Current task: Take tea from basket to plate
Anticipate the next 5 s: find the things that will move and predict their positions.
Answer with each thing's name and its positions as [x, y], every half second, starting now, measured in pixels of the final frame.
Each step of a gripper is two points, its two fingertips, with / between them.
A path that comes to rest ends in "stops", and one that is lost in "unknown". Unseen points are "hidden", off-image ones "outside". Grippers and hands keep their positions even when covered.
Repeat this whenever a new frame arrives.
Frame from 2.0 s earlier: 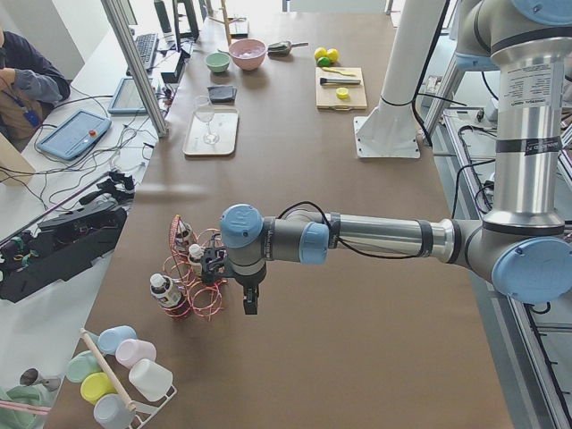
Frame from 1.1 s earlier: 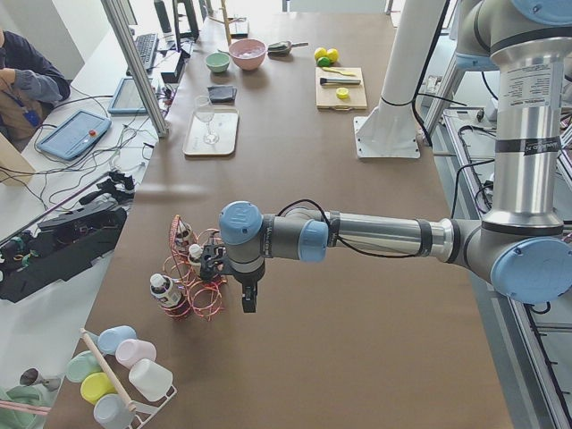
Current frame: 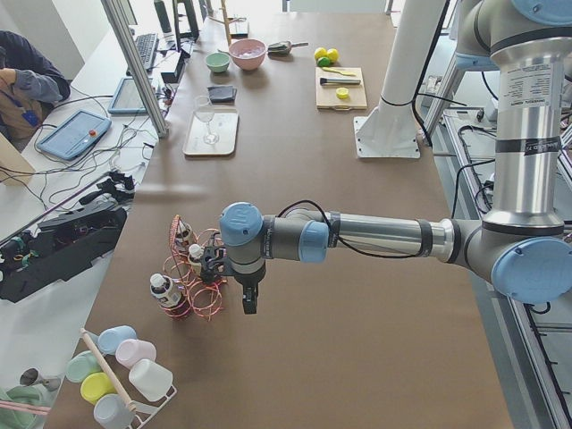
robot's left gripper: [252, 308]/[254, 276] [253, 308]/[254, 276] [249, 307]/[250, 275] [247, 297]/[250, 264] [243, 288]/[251, 257] [216, 282]/[242, 258] [168, 255]/[204, 246] [160, 239]/[196, 234] [166, 225]/[201, 221] [161, 222]/[195, 221] [163, 229]/[196, 228]

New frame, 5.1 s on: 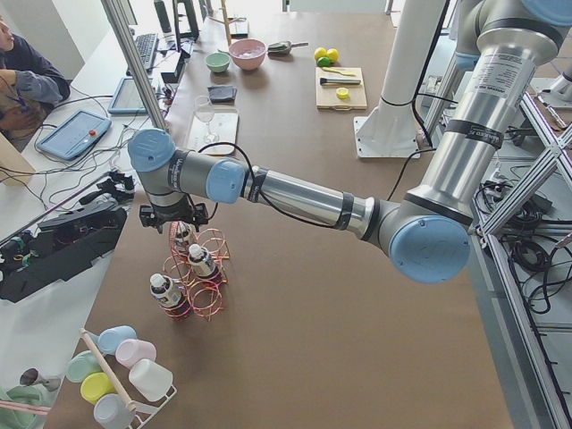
copper wire basket: [197, 271] [198, 270] [200, 270] [212, 238] [225, 203] [243, 171] [262, 139] [275, 121] [281, 120] [286, 119] [288, 120]
tea bottle with white cap: [184, 240] [185, 240] [187, 240] [198, 211] [209, 179] [228, 149] [249, 120] [263, 103] [269, 102] [275, 101] [277, 102]
tea bottle with white cap: [170, 296] [172, 295] [174, 294] [186, 261] [199, 224] [220, 190] [243, 156] [259, 136] [266, 134] [273, 131] [275, 133]
tea bottle with white cap: [205, 265] [207, 264] [209, 263] [220, 233] [233, 200] [250, 168] [270, 137] [283, 118] [289, 117] [295, 115] [296, 117]
robot's left gripper: [163, 231]/[197, 230] [167, 234]/[195, 233] [176, 232]/[184, 232] [181, 200]/[189, 200] [197, 155]/[205, 156] [219, 116]/[226, 117] [242, 90]/[249, 90] [265, 72]/[271, 72] [279, 71]/[285, 71] [280, 74]/[286, 75] [279, 77]/[285, 77]
robot's right gripper: [288, 2]/outside [288, 3]/outside [288, 3]/outside [288, 3]/outside [288, 5]/outside [285, 10]/[282, 2] [277, 13]/[272, 4] [267, 23]/[260, 16] [270, 30]/[259, 25] [277, 52]/[263, 47] [274, 58]/[259, 54]

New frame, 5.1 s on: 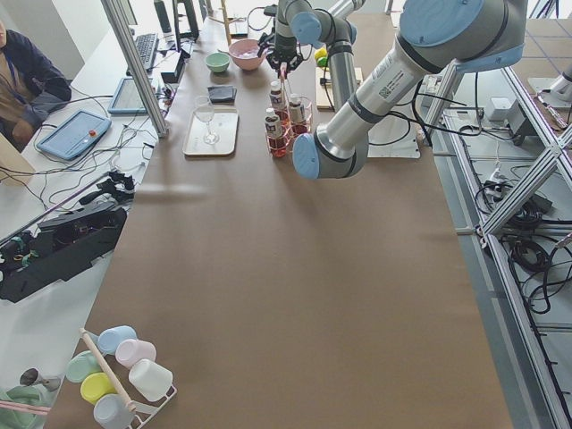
copper wire basket: [289, 121] [289, 121] [289, 121] [289, 121] [288, 121] [286, 121] [284, 121] [285, 121] [285, 121] [272, 123] [256, 126]
tea bottle with white cap: [278, 102] [278, 102] [278, 102] [278, 102] [277, 101] [274, 98] [269, 91] [261, 77] [253, 63] [240, 68] [225, 77]
tea bottle with white cap: [275, 133] [275, 133] [275, 133] [275, 133] [275, 133] [275, 133] [275, 133] [275, 133] [274, 133] [259, 138] [242, 144]
tea bottle with white cap: [297, 117] [297, 117] [297, 117] [297, 117] [297, 117] [296, 116] [293, 116] [294, 116] [294, 116] [281, 120] [266, 124]
robot's left gripper: [279, 78]/[284, 79] [277, 80]/[283, 80] [277, 79]/[283, 79] [278, 78]/[283, 79] [278, 78]/[283, 78] [278, 78]/[283, 78] [278, 78]/[283, 78] [278, 78]/[284, 78] [278, 77]/[284, 78] [278, 74]/[283, 75] [258, 67]/[265, 68]
robot's right gripper: [274, 59]/[259, 56] [278, 71]/[262, 67] [280, 80]/[265, 74] [283, 86]/[268, 80] [279, 90]/[268, 85] [272, 87]/[266, 84] [267, 73]/[261, 70] [258, 53]/[252, 51] [246, 39]/[240, 37] [229, 46]/[224, 43] [208, 52]/[203, 49]

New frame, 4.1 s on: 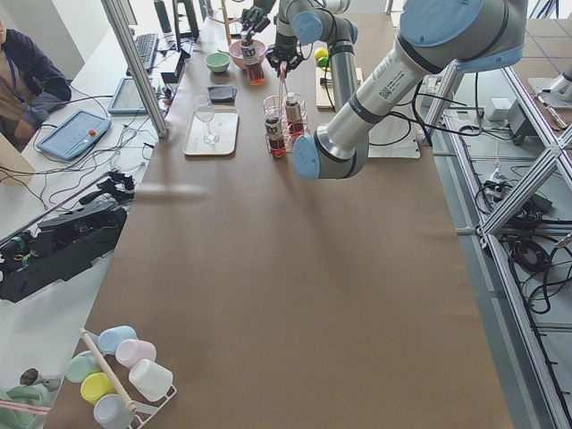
copper wire basket: [285, 121] [269, 124] [254, 127] [238, 135] [224, 180] [211, 225] [201, 241] [192, 256] [183, 270] stops
tea bottle with white cap: [252, 61] [237, 70] [223, 79] [210, 88] [214, 95] [217, 103] stops
tea bottle with white cap: [274, 133] [257, 139] [239, 144] [221, 154] [204, 201] [186, 248] [175, 264] [164, 279] [155, 293] stops
tea bottle with white cap: [294, 116] [279, 121] [264, 125] [250, 134] [235, 177] [221, 221] [211, 236] [201, 251] [192, 264] stops
robot's left gripper: [278, 77]/[284, 77] [276, 73]/[282, 74] [255, 67]/[261, 67] [226, 87]/[233, 87] [197, 131]/[205, 131] [182, 179]/[191, 179] [161, 216]/[170, 216] [152, 233]/[161, 233] stops
robot's right gripper: [244, 39]/[238, 37] [226, 47]/[221, 44] [206, 54]/[201, 51] [206, 71]/[202, 67] [208, 76]/[204, 73] [212, 83]/[209, 79] [214, 86]/[210, 81] [218, 85]/[209, 75] [217, 76]/[207, 66] [232, 59]/[223, 49] [252, 48]/[249, 38]

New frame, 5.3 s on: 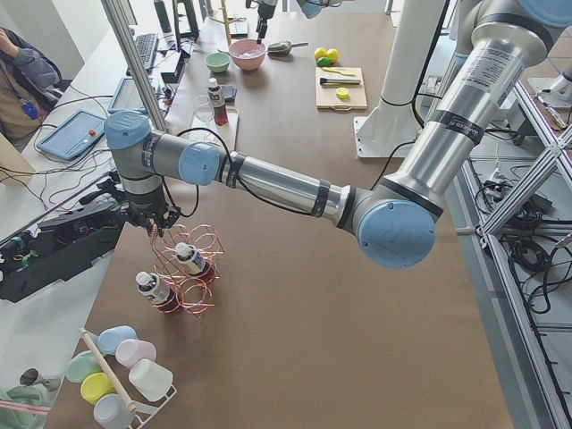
robot's left gripper: [153, 235]/[162, 235] [153, 234]/[162, 234] [144, 230]/[170, 231] [154, 242]/[191, 234] [208, 290]/[231, 262] [227, 313]/[240, 280] [238, 326]/[247, 292] [242, 324]/[246, 290] stops
robot's right gripper: [258, 43]/[257, 32] [269, 21]/[269, 12] [277, 9]/[277, 2] [281, 9]/[282, 2] [287, 9]/[287, 2] stops

